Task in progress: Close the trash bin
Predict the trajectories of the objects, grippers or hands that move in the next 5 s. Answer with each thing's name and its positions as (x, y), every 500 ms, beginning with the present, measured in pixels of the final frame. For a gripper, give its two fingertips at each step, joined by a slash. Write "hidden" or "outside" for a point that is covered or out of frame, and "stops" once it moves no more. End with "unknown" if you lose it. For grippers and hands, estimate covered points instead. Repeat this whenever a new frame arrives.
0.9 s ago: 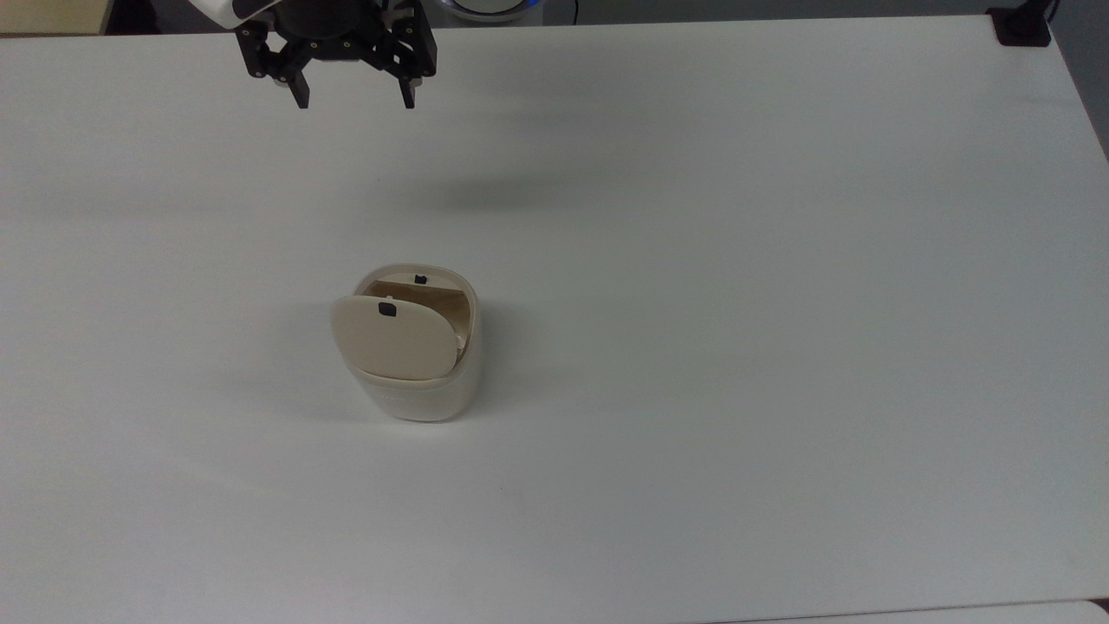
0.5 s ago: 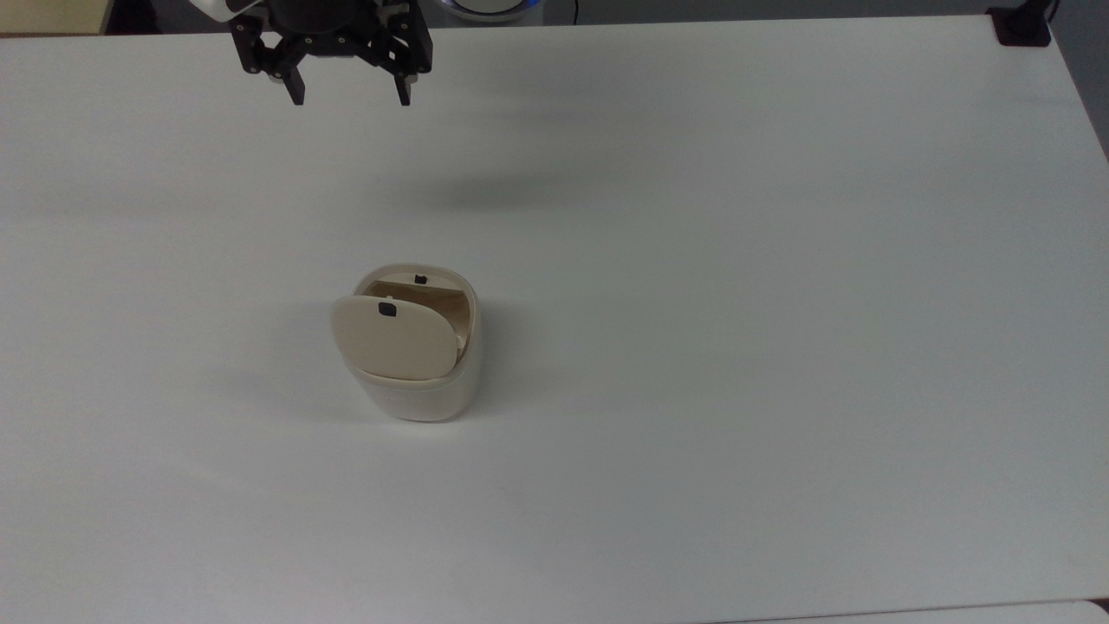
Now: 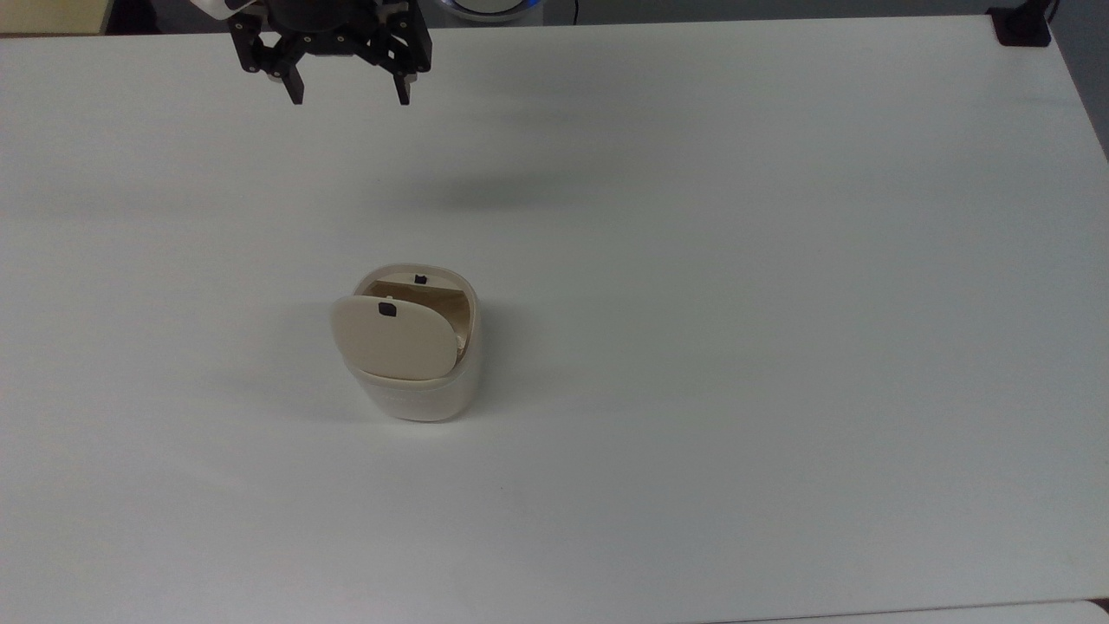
gripper: (306, 99)/(403, 99) (306, 100)/(403, 100) (308, 118)/(400, 117) (336, 129)/(388, 127) (382, 171)/(388, 171) (351, 260)/(358, 259) (383, 363)/(390, 362) (401, 354)/(407, 353) (429, 278)/(430, 278) (433, 284)/(434, 283) (429, 296)/(430, 296)

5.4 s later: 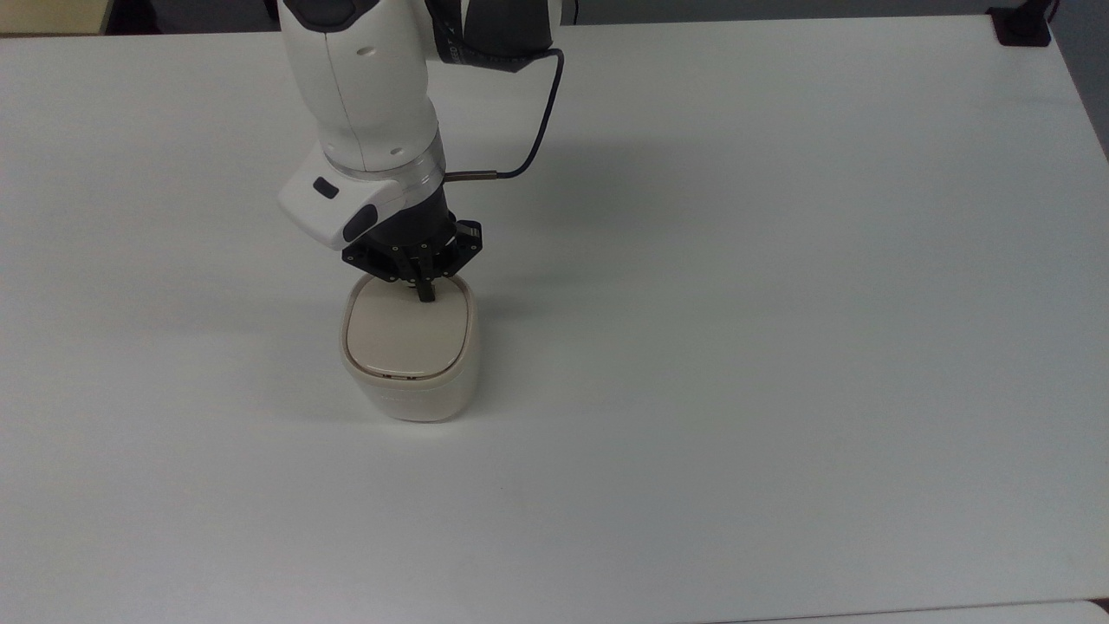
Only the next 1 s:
gripper: (430, 296)/(431, 296) (416, 264)/(424, 263) (366, 119)/(441, 113)

